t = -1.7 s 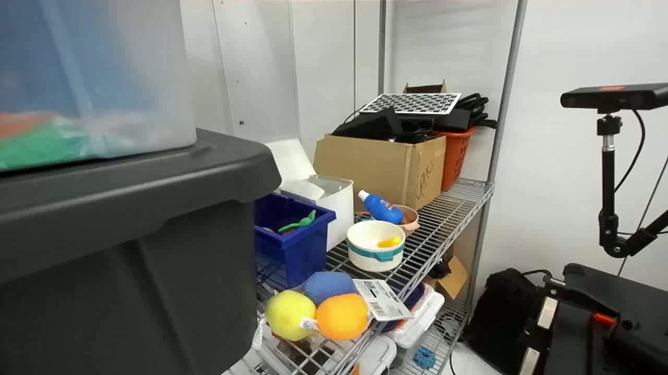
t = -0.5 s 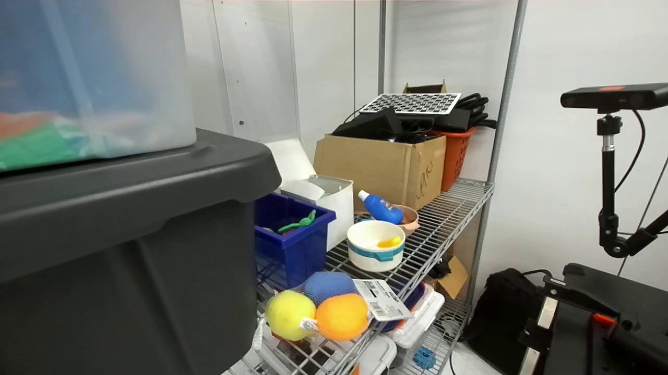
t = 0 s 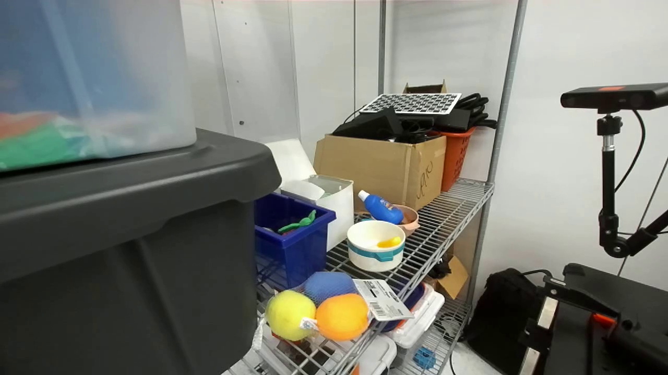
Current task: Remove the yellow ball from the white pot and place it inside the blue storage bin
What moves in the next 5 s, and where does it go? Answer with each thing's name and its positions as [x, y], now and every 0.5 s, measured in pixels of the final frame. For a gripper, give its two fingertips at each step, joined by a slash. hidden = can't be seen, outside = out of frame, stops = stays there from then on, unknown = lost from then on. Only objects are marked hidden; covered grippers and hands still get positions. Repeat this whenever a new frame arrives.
gripper: outside [565, 60]/[560, 39] [592, 109]/[599, 101] [553, 103]/[549, 105] [537, 108]/[525, 115] [531, 108]/[510, 119] [536, 110]/[514, 123] stops

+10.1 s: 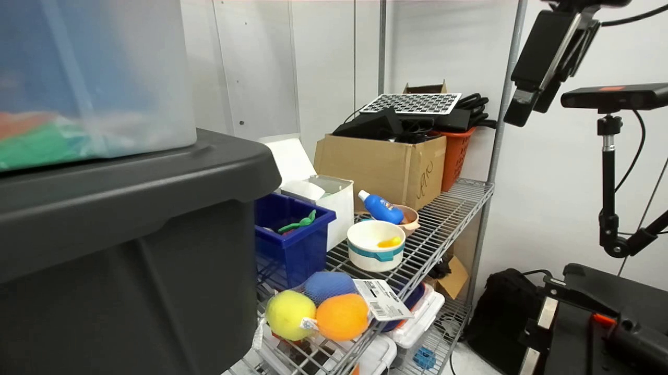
gripper: [536, 110]/[514, 123] [532, 118]/[511, 133] [510, 127]/[487, 149] [490, 148]/[465, 175] [475, 175]/[452, 203] [462, 199]/[443, 228] [457, 216]/[441, 244] [455, 222]/[438, 249] stops

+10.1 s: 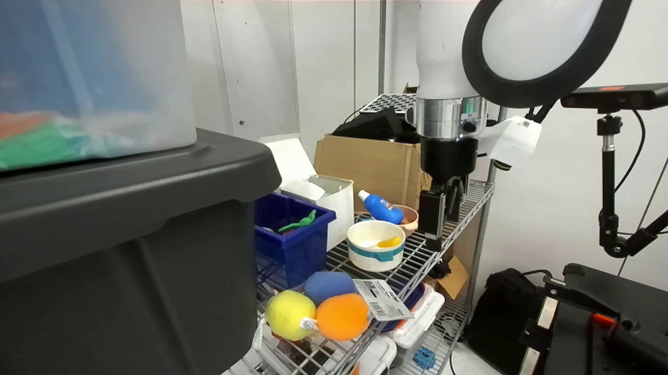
gripper: [451, 221]/[434, 248] [451, 221]/[434, 248] [451, 221]/[434, 248] [451, 221]/[434, 248] [451, 221]/[434, 248] [451, 221]/[434, 248] [443, 216]/[425, 243] [417, 217]/[397, 243] [405, 197]/[383, 219] [410, 203]/[389, 224] [403, 212]/[382, 235]

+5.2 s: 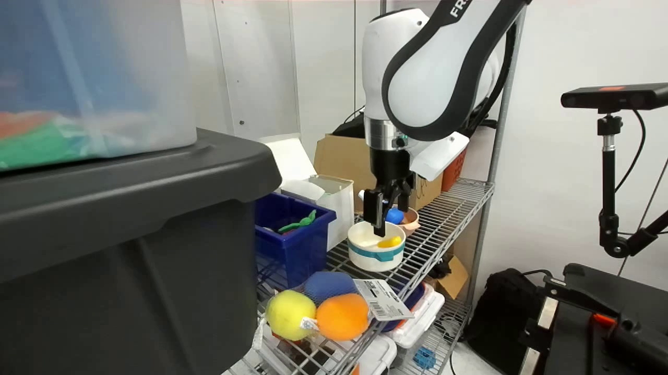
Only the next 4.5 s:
gripper: [402, 211]/[380, 233] [402, 205]/[380, 226] [401, 206]/[378, 226] [401, 218]/[378, 239] [397, 222]/[374, 242] [398, 227]/[375, 248] stops

